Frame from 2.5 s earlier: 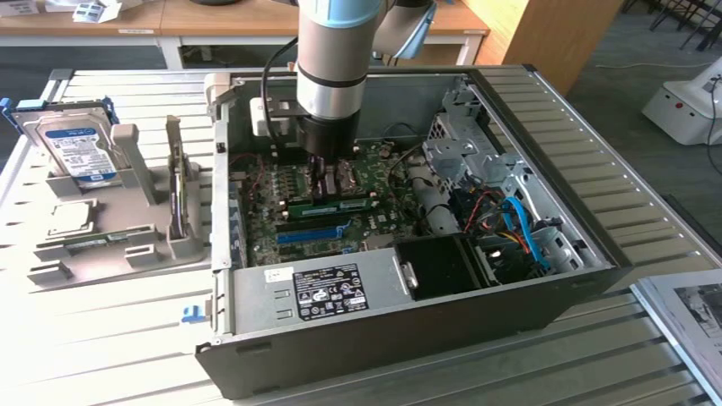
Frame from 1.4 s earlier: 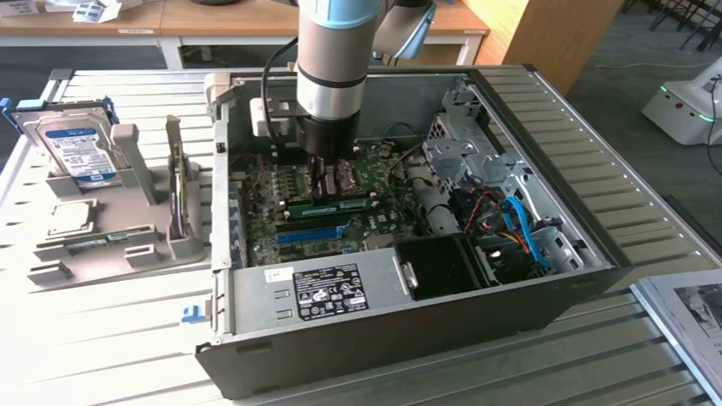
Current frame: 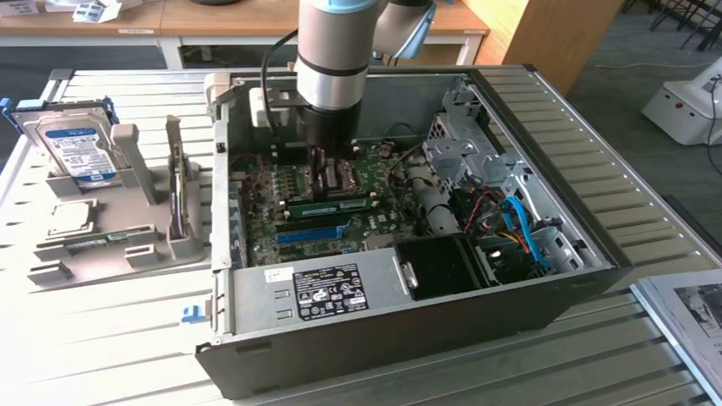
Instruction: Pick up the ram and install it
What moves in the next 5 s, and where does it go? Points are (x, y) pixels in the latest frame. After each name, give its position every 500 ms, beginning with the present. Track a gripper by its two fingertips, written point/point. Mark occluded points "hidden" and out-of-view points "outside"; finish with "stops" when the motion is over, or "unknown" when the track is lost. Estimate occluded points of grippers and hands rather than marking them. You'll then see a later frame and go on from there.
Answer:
black two-finger gripper: (320, 198)/(320, 196) (321, 192)/(321, 190) (322, 186)/(322, 184) (323, 179)/(323, 177) (324, 171)/(324, 169) (325, 165)/(325, 163) (325, 159)/(325, 156) (326, 152)/(326, 150) (326, 149)/(326, 147) stops

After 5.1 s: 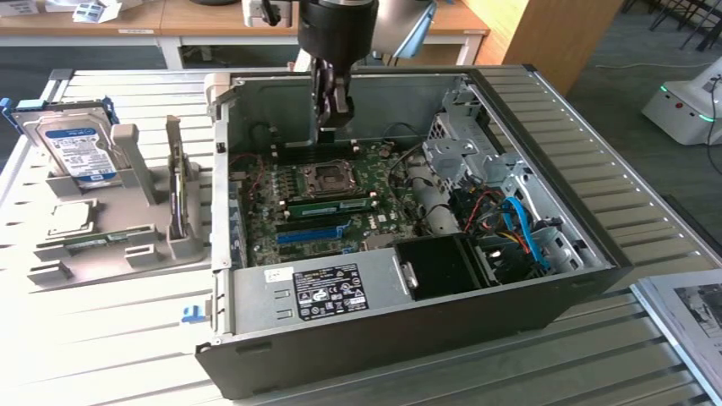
black two-finger gripper: (326, 143)/(326, 141) (329, 143)/(329, 140) (333, 142)/(333, 140) (338, 142)/(338, 139) (343, 141)/(343, 139) stops

